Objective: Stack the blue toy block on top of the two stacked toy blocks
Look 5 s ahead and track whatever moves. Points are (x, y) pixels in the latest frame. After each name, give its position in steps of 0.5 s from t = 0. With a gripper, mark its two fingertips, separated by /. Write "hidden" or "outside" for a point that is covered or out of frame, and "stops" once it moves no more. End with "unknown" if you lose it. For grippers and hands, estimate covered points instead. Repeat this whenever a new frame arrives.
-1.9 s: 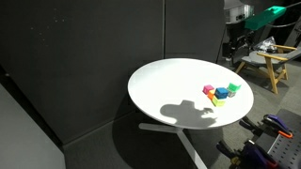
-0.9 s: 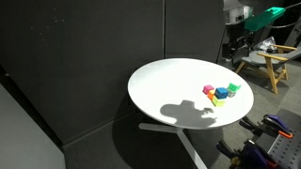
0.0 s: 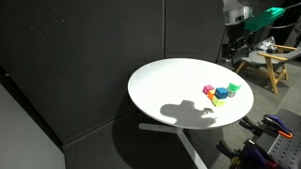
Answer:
gripper: (247, 57)/(232, 66) (247, 57)/(232, 66) (247, 57)/(232, 66) (247, 57)/(232, 66) (244, 58)/(229, 66) (235, 58)/(220, 65) (231, 57)/(214, 61) (228, 62)/(212, 64) (227, 68)/(212, 69) (229, 75)/(214, 77) (228, 79)/(214, 81)

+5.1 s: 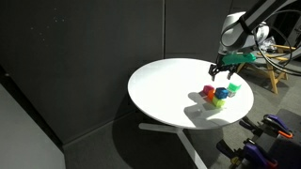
blue toy block: (222, 93) (222, 93) (222, 93) (222, 93) (222, 93) (222, 93) (222, 93) (222, 93) (224, 93) (224, 90) (224, 86)
gripper: (228, 79)/(214, 81) (228, 80)/(214, 81) (227, 81)/(213, 82) (229, 84)/(215, 85) (230, 86)/(216, 88) (229, 88)/(216, 90) (229, 89)/(216, 91) (229, 91)/(216, 93) (226, 93)/(219, 94) (227, 91)/(220, 92) (227, 86)/(220, 87)

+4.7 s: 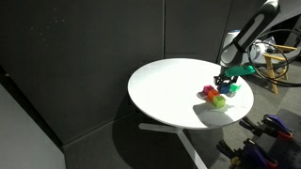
blue toy block: (224, 88) (225, 83) (226, 79) (230, 76) (233, 75) (237, 75) (240, 74) (239, 75) stops
gripper: (227, 88)/(220, 89) (228, 84)/(220, 85) (230, 80)/(222, 81) (232, 76)/(225, 77) (239, 76)/(232, 77) (243, 74)/(236, 76) (241, 74)/(236, 76) stops

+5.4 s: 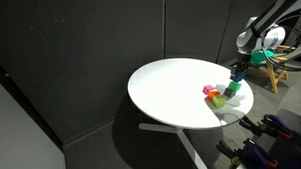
gripper: (239, 76)/(234, 79) (239, 76)/(234, 78) (240, 77)/(235, 79) (241, 77)/(236, 79) (240, 78)/(235, 80) (240, 79)/(235, 81) (242, 77)/(234, 81) (243, 75)/(234, 80) (240, 74)/(232, 78) (240, 74)/(233, 77) (244, 73)/(236, 76)

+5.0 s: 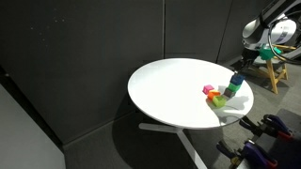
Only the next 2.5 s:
gripper: (244, 73)/(236, 76) (247, 70)/(238, 74) (256, 62)/(247, 67) (254, 62)/(245, 67) (251, 64)/(242, 69) (248, 66)/(240, 71)

